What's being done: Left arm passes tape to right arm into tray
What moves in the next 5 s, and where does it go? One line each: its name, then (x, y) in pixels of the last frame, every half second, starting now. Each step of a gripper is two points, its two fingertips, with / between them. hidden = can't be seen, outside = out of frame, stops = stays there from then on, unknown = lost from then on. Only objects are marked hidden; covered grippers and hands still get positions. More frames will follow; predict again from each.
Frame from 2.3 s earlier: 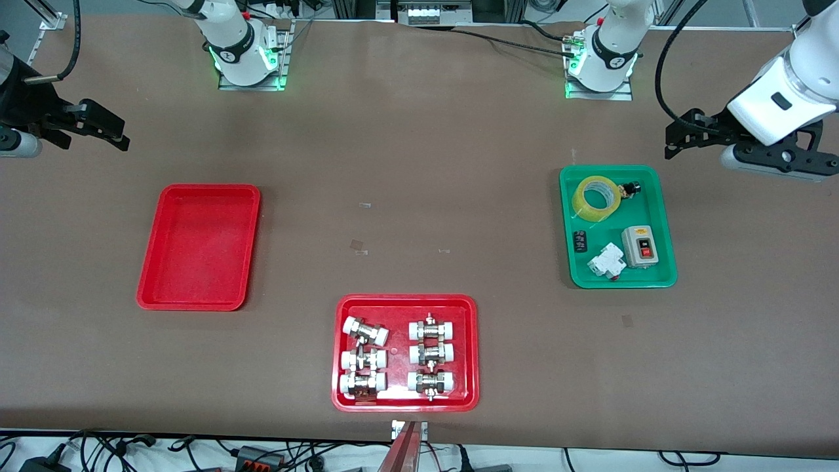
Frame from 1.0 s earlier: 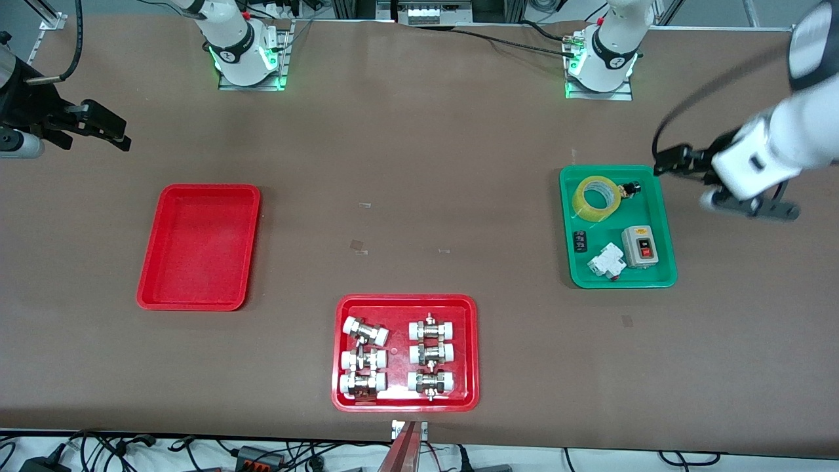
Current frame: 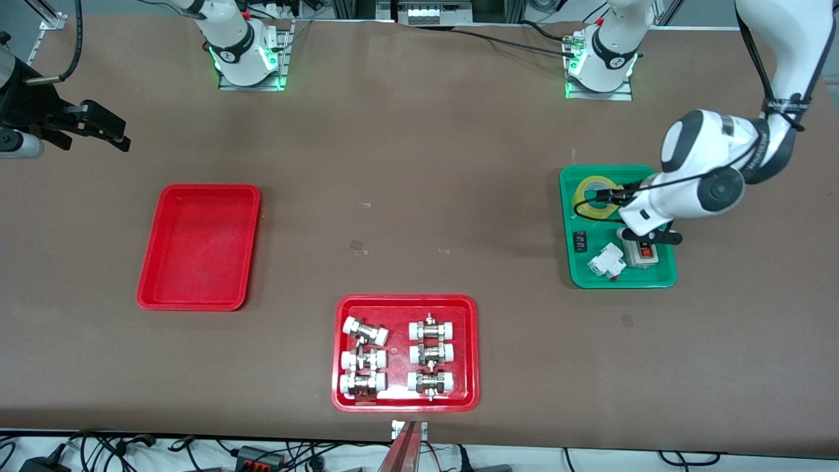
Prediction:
yellow tape roll: (596, 198) (596, 198) (596, 198) (596, 195) (596, 198) (576, 196) (505, 197) (432, 210) (384, 227) (338, 244) (339, 251)
robot's left gripper: (602, 199)/(638, 203) (604, 192)/(639, 192) (600, 191)/(633, 190) (604, 190)/(620, 189) (611, 194)/(620, 193) (608, 198)/(619, 199) (528, 183)/(539, 187) (443, 206)/(452, 208) (375, 211)/(384, 207) (348, 230)/(355, 224) (350, 238)/(357, 232)
robot's right gripper: (71, 145)/(125, 146) (71, 145)/(125, 146) (71, 145)/(125, 146) (72, 145)/(125, 146) (72, 145)/(126, 146) (72, 145)/(126, 146) (82, 152)/(135, 153) (119, 152)/(165, 150) (199, 185)/(228, 170) (283, 231)/(306, 213) (303, 254)/(327, 236)

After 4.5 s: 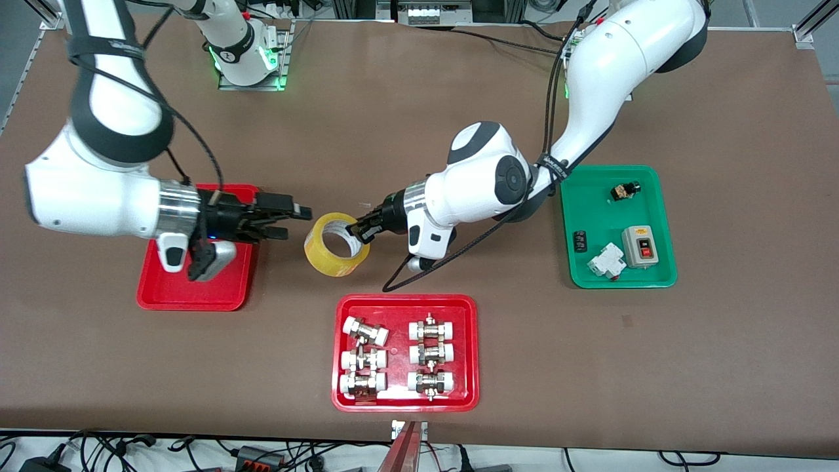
yellow tape roll: (337, 244) (340, 252) (340, 252) (340, 252) (287, 248) (231, 233) (216, 227) (203, 234) (199, 243) stops
robot's left gripper: (347, 230)/(354, 225) (350, 238)/(357, 232) (351, 238)/(357, 232) (354, 252)/(368, 239) (427, 274)/(454, 246) (524, 247)/(557, 221) (610, 231)/(653, 220) (696, 188)/(750, 186) (685, 170)/(738, 166) stops
robot's right gripper: (288, 234)/(311, 215) (304, 255)/(327, 237) (318, 253)/(332, 242) (318, 254)/(331, 243) (286, 253)/(298, 244) (205, 235)/(213, 226) (196, 229)/(201, 219) (190, 241)/(200, 224) (175, 257)/(193, 233) (154, 264)/(181, 239) (130, 226)/(171, 212)

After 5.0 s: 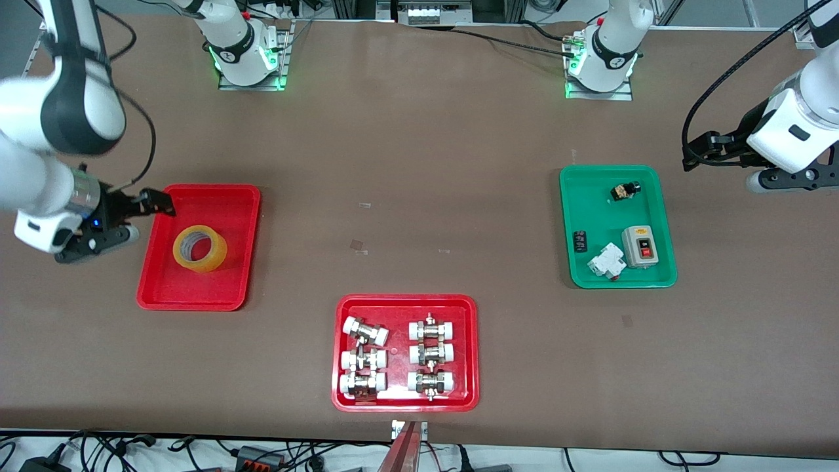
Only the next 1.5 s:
robot's right gripper: (131, 228)/(171, 213) (99, 171)/(149, 165) (73, 147)/(128, 149) (71, 141)/(125, 143)

